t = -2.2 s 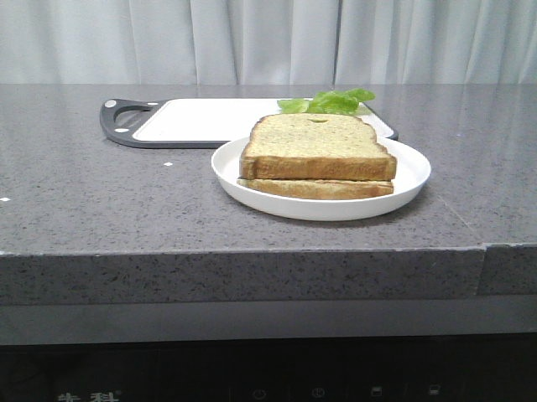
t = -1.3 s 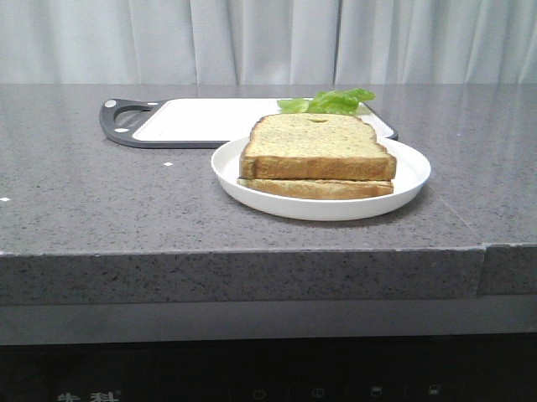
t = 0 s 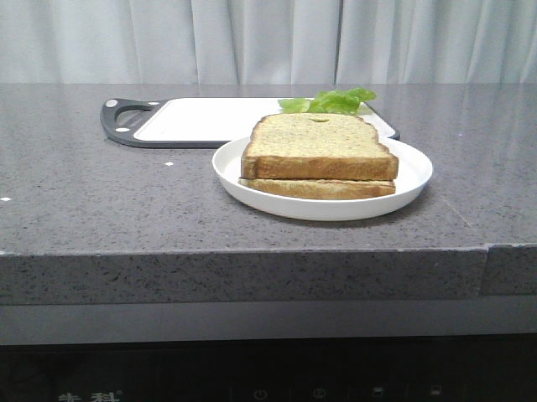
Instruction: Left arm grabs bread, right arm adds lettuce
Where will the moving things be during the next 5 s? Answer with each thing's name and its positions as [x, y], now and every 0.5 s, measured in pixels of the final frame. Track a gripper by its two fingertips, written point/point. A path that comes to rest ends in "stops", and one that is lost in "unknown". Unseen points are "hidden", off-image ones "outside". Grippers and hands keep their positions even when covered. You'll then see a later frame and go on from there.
slice of toasted bread: [318, 147] [318, 147] [318, 147] [321, 147] [320, 137] [228, 61] [103, 32] [73, 30] stops
green lettuce leaf: [328, 105] [328, 105] [328, 105] [328, 105] [328, 105] [328, 105] [328, 105] [328, 105] [328, 105] [325, 90] [320, 63]
left gripper: outside outside [230, 149]/[310, 141] [248, 146]/[296, 141] [261, 124]/[285, 119] outside outside outside outside outside outside
right gripper: outside outside outside outside outside outside outside [411, 60]/[458, 43] [347, 101]/[371, 90] [349, 93]/[355, 90] [350, 64]/[358, 65]

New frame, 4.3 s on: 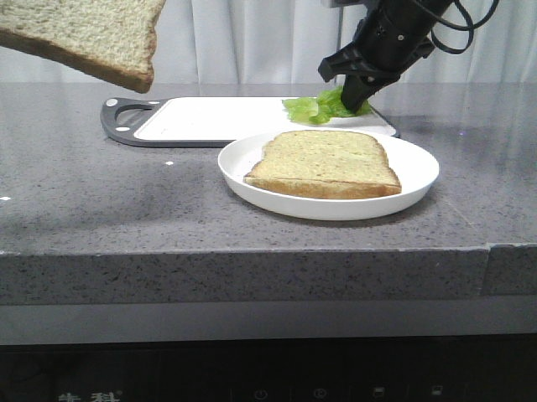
slice of toasted bread: [72, 30] [72, 30] [72, 30] [73, 30] [74, 30] [141, 27] [255, 21] [315, 62] [333, 122] stops
green lettuce leaf: [327, 106] [322, 70] [318, 63] [323, 98] [328, 133] [330, 147] [330, 147] [328, 150] [326, 154] stops
left gripper: outside outside outside outside outside outside [230, 13]/[245, 0] [244, 56]/[267, 37] [264, 115]/[298, 87] outside outside
right gripper: [350, 111]/[357, 107] [348, 72]/[355, 70] [354, 55]/[364, 58] [362, 50]/[383, 47] [371, 45]/[401, 36] outside outside outside outside outside outside

